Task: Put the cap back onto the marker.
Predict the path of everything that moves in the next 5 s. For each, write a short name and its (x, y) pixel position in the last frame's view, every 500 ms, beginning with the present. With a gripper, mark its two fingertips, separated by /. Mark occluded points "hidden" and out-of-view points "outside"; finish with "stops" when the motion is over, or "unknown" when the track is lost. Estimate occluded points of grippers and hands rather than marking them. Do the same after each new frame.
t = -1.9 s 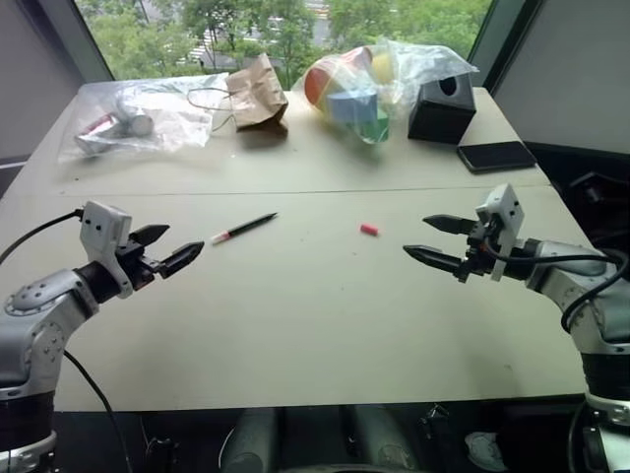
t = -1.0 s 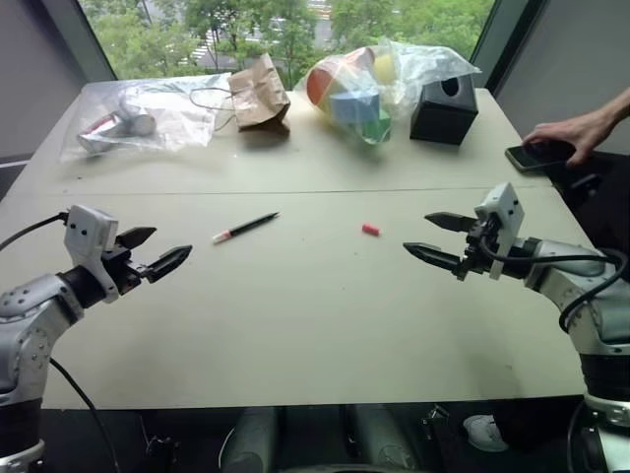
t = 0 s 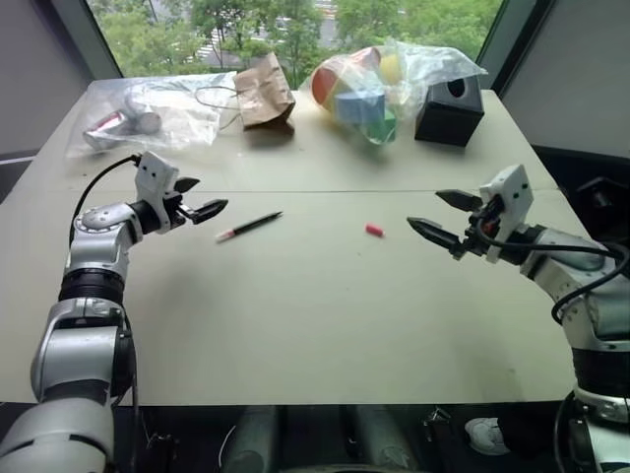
black marker: (250, 227) (250, 227) (250, 227) (246, 226) (253, 214) (248, 207) (232, 224) (241, 220) (257, 210) (272, 200) (291, 211)
red marker cap: (375, 230) (375, 230) (375, 230) (370, 230) (365, 228) (361, 227) (361, 227) (362, 224) (363, 222) (364, 219) (350, 218)
left gripper: (227, 200)/(200, 180) (264, 223)/(243, 200) (274, 232)/(254, 208) (262, 223)/(256, 217) (268, 213)/(263, 206) (264, 208)/(260, 200) (248, 225)/(244, 217) (257, 222)/(254, 214) (273, 213)/(270, 205) (288, 204)/(286, 196) (306, 216)/(305, 208)
right gripper: (407, 218)/(435, 192) (407, 223)/(438, 198) (411, 222)/(446, 198) (414, 220)/(448, 198) (390, 220)/(417, 199) (366, 230)/(385, 206) (349, 244)/(366, 218) (351, 240)/(364, 219) (358, 232)/(365, 217) (364, 225)/(367, 215) (350, 224)/(353, 214)

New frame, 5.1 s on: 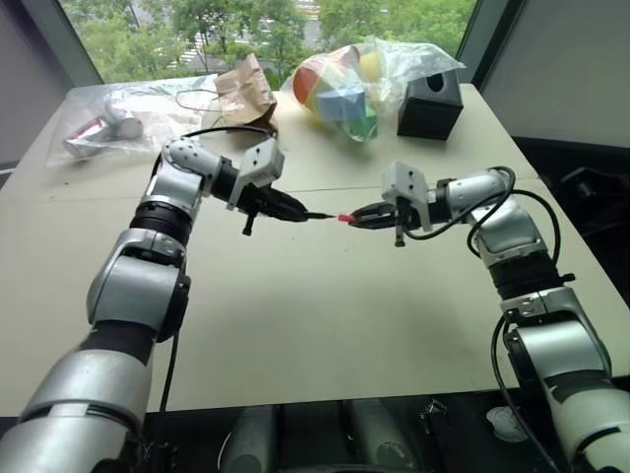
black marker: (293, 213) (290, 215) (289, 216) (292, 218) (295, 222) (297, 220) (297, 214) (297, 207) (299, 203) (298, 200) (251, 200)
red marker cap: (348, 218) (343, 218) (342, 219) (340, 222) (338, 227) (336, 225) (335, 218) (334, 210) (335, 206) (332, 200) (278, 187)
left gripper: (308, 219)/(307, 211) (305, 220)/(303, 213) (304, 222)/(302, 214) (306, 224)/(304, 216) (308, 227)/(308, 220) (310, 226)/(310, 219) (312, 219)/(311, 212) (313, 212)/(312, 205) (314, 208)/(313, 201) (310, 204)/(308, 196) (262, 199)/(257, 193)
right gripper: (348, 224)/(350, 214) (344, 224)/(347, 214) (342, 225)/(346, 215) (340, 228)/(344, 218) (338, 232)/(341, 223) (336, 230)/(338, 221) (335, 222)/(338, 214) (334, 214)/(337, 206) (334, 211)/(337, 201) (345, 212)/(348, 196) (383, 207)/(391, 195)

